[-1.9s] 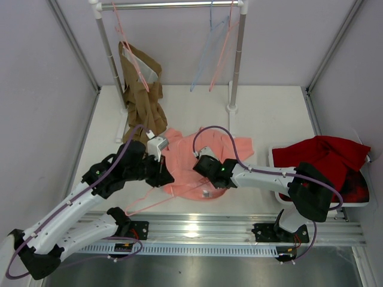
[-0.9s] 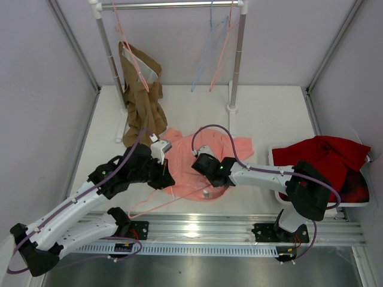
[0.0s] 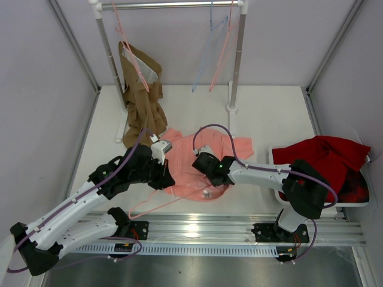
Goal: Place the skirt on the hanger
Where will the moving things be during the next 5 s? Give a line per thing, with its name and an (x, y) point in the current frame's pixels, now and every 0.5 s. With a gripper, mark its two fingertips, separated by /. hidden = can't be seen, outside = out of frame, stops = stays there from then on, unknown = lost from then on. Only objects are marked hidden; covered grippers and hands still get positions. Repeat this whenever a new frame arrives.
pink wire hanger: (170, 190) (171, 190) (175, 190) (178, 190) (179, 190) (179, 190) (182, 189) (184, 188) stops
robot's left gripper: (174, 182)/(174, 182) (175, 183)/(175, 183) (181, 184)/(181, 184) (184, 184)/(184, 184) (185, 185)/(185, 185) (184, 186)/(184, 186) (185, 186)/(185, 186) (191, 184)/(191, 184) stops
robot's right gripper: (219, 178)/(219, 178) (220, 176)/(220, 176) (220, 173)/(220, 173) (221, 172)/(221, 172) (224, 170)/(224, 170) (225, 170)/(225, 170) (227, 170)/(227, 170) (233, 171)/(233, 171) (231, 172)/(239, 170) (238, 170)/(242, 170) (240, 176)/(244, 176)

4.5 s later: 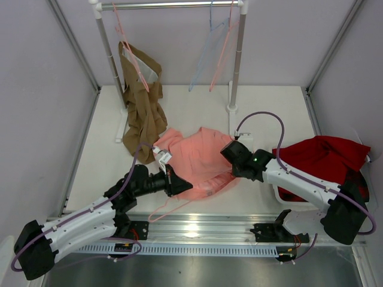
pink wire hanger: (186, 187) (186, 187) (187, 188) (188, 187) (189, 185) (192, 184) (197, 182) (202, 180) stops
robot's left gripper: (192, 185)/(192, 185) (192, 185)/(192, 185) (192, 187)/(192, 187) (193, 186)/(193, 186) (194, 183)/(194, 183) (197, 182)/(197, 182) (201, 180)/(201, 180) (205, 178)/(205, 178) (200, 180)/(200, 180) stops
robot's right gripper: (238, 170)/(242, 170) (240, 176)/(244, 176) (241, 175)/(241, 175) (239, 175)/(240, 175) (240, 176)/(240, 176) (241, 176)/(241, 176) (243, 178)/(243, 178) (243, 178)/(243, 178) (242, 179)/(246, 181) (244, 171)/(248, 172) (247, 168)/(250, 169)

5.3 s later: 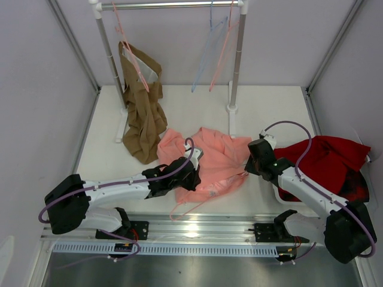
pink skirt: (205, 163) (205, 163) (205, 163) (206, 165) (207, 170) (209, 171) stops
pink wire hanger: (202, 182) (202, 182) (203, 182) (207, 182) (210, 184) (211, 186) stops
robot's left gripper: (200, 181)/(200, 181) (200, 181)/(200, 181) (201, 181)/(201, 181) (205, 180)/(205, 180) (208, 180)/(208, 180) (210, 184)/(210, 184) (207, 185)/(209, 187) (201, 177)/(209, 182) (179, 172)/(189, 175) (165, 189)/(175, 189) (168, 193)/(179, 193)
robot's right gripper: (247, 166)/(250, 166) (247, 166)/(250, 167) (248, 168)/(248, 168) (239, 171)/(239, 171) (235, 176)/(235, 176) (226, 178)/(235, 178) (223, 177)/(234, 176) (226, 179)/(240, 178) (212, 174)/(224, 172) (203, 174)/(212, 171) (207, 174)/(208, 173)

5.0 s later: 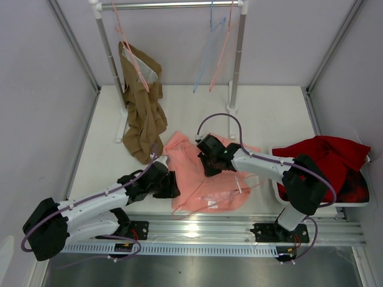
pink skirt: (209, 172) (209, 172) (209, 171) (207, 168) (206, 166) stops
pink wire hanger: (211, 188) (214, 184) (216, 183) (218, 177) (219, 174) stops
robot's left gripper: (169, 193)/(179, 193) (168, 193)/(180, 193) (175, 190)/(183, 190) (171, 186)/(171, 186) (168, 182)/(168, 182) (160, 179)/(169, 178) (174, 188)/(181, 191) (177, 190)/(184, 194) (178, 191)/(184, 194) (180, 191)/(182, 192) (177, 192)/(179, 193)
robot's right gripper: (207, 174)/(208, 174) (209, 169)/(210, 169) (211, 170)/(211, 170) (215, 164)/(215, 164) (219, 156)/(219, 156) stops

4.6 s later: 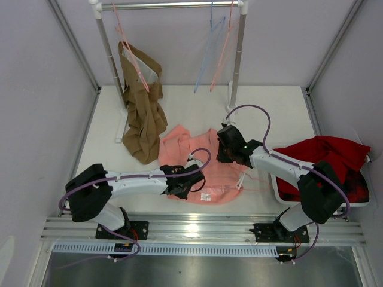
pink wire hanger: (220, 173) (220, 173) (220, 173) (218, 173) (218, 172) (216, 173) (215, 173) (213, 174) (211, 173) (207, 172) (206, 167)
robot's left gripper: (180, 191)/(182, 192) (177, 192)/(179, 193) (175, 186)/(175, 186) (170, 179)/(170, 179) (169, 177)/(169, 177) (168, 176)/(168, 176) (168, 176)/(168, 176) (169, 175)/(169, 175) (171, 176)/(171, 176) (174, 174)/(174, 174) (173, 170)/(173, 170)
robot's right gripper: (220, 157)/(220, 157) (220, 158)/(220, 158) (220, 157)/(220, 157) (220, 155)/(221, 155) (222, 155)/(222, 155) (220, 157)/(220, 157) (219, 158)/(219, 158) (217, 160)/(217, 160) (211, 158)/(212, 158) (205, 158)/(205, 158) (204, 154)/(205, 154)

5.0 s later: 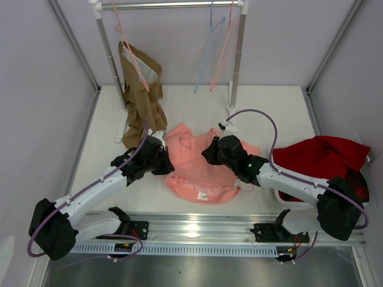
pink skirt: (207, 164) (207, 161) (207, 159) (208, 159) (212, 164) (213, 165) (215, 165) (215, 170) (209, 169) (196, 151) (184, 125)
pink wire hanger: (206, 167) (207, 160) (207, 150) (206, 141) (204, 137) (204, 137) (208, 138) (205, 148) (185, 144) (168, 112) (167, 78)
robot's left gripper: (174, 169)/(174, 169) (175, 165)/(176, 165) (173, 143)/(180, 144) (187, 99)/(196, 110) (200, 121)/(205, 133) (207, 126)/(209, 135) (212, 132)/(212, 132) (206, 143)/(206, 143) (181, 140)/(181, 140) (168, 108)/(168, 108) (168, 72)/(168, 72)
robot's right gripper: (204, 153)/(204, 153) (206, 146)/(207, 146) (208, 128)/(208, 128) (209, 119)/(209, 119) (211, 118)/(212, 117) (212, 118)/(213, 118) (214, 118)/(214, 118) (207, 127)/(214, 124) (215, 115)/(232, 112) (224, 104)/(242, 104) (226, 102)/(244, 102)

